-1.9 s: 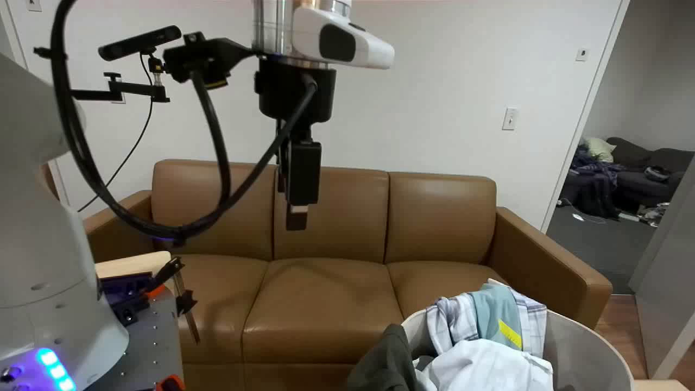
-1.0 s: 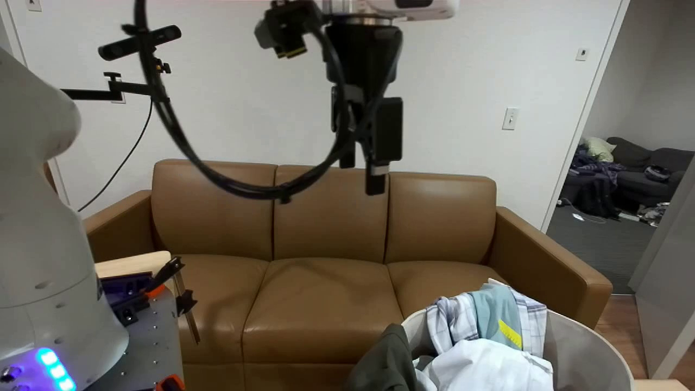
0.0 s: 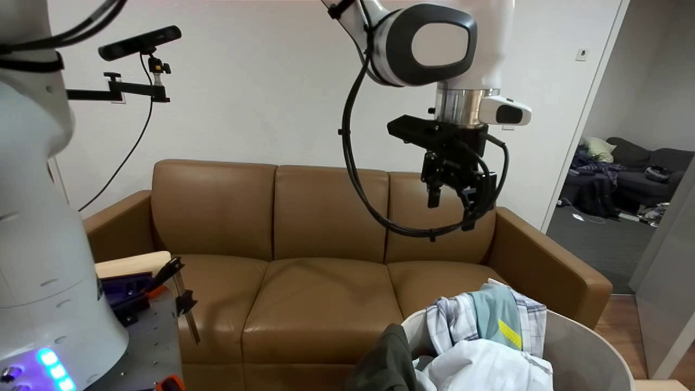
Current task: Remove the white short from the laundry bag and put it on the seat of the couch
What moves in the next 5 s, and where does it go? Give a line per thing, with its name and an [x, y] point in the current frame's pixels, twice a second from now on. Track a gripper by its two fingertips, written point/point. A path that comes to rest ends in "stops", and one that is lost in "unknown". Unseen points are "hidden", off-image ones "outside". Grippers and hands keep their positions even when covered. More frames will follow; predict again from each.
gripper: [466, 229]/[435, 209] [460, 235]/[430, 216] [454, 293]/[427, 267] [454, 328]/[428, 296] [453, 352]/[429, 318] [455, 384]/[435, 348] outside/[454, 366] outside/[476, 381] [495, 361]/[492, 358] [527, 314]/[523, 311] [528, 320]/[512, 308]

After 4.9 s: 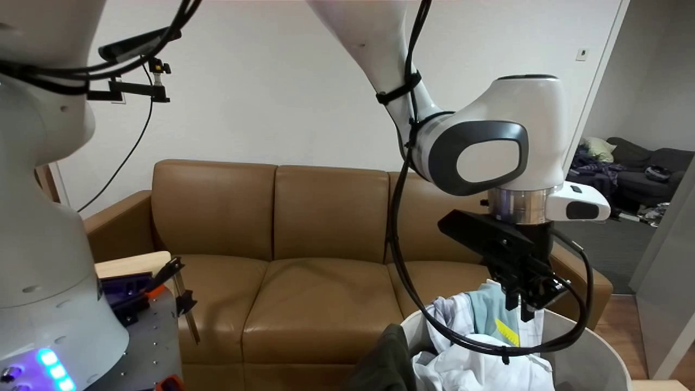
white shorts: [485, 373] [485, 373] [485, 373] [485, 373] [485, 373] [484, 375] [483, 380] [483, 383] [488, 386] [511, 383] [531, 369]
gripper: [527, 319]/[514, 310] [543, 319]/[507, 296] [541, 331]/[497, 300] [523, 329]/[482, 297] [526, 327]/[485, 295] [489, 370]/[458, 333] outside/[463, 370] outside/[464, 383] outside outside/[505, 388] [554, 341]/[547, 336]

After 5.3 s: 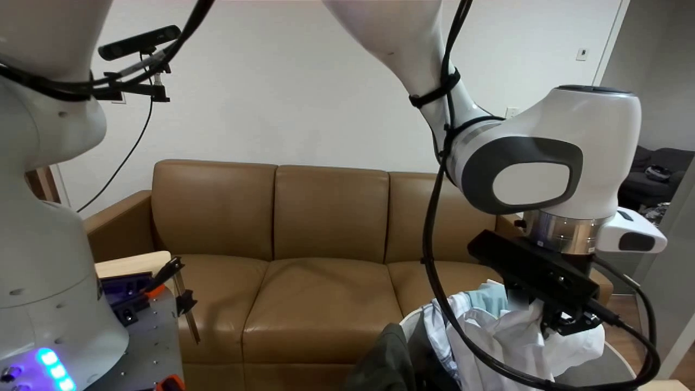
white shorts: [529, 364] [573, 333] [562, 279] [535, 249] [497, 175] [464, 186] [404, 213] [414, 223] [390, 245] [391, 260] [384, 265]
gripper: [542, 339]/[535, 334] [594, 278]/[586, 275] [584, 180]/[575, 180] [559, 161]/[551, 162] [490, 103]/[485, 105] [475, 121]/[470, 123] [420, 169]/[416, 169] [417, 179]/[414, 179] [400, 208]/[397, 208] [395, 227]/[392, 227] [391, 228]/[388, 229]

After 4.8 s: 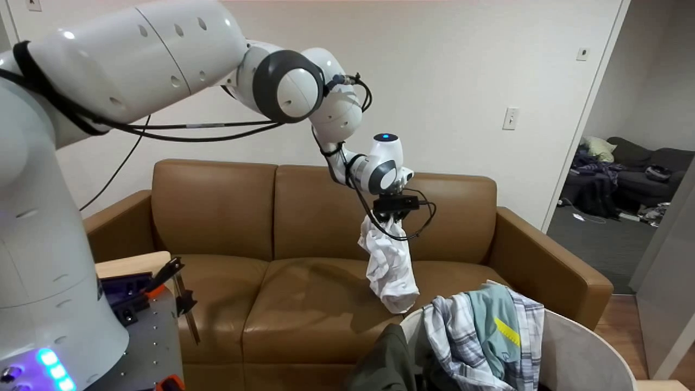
white shorts: [389, 263] [376, 268] [370, 276] [367, 285] stops
gripper: [395, 227]/[392, 227] [378, 233]/[376, 234] [370, 244]/[365, 245] [371, 244]/[355, 244] [375, 236]/[353, 234] [403, 215]/[380, 215] [415, 217]/[390, 219] [412, 237]/[385, 239] [400, 250]/[373, 253] [394, 228]/[366, 229] [392, 216]/[362, 207]

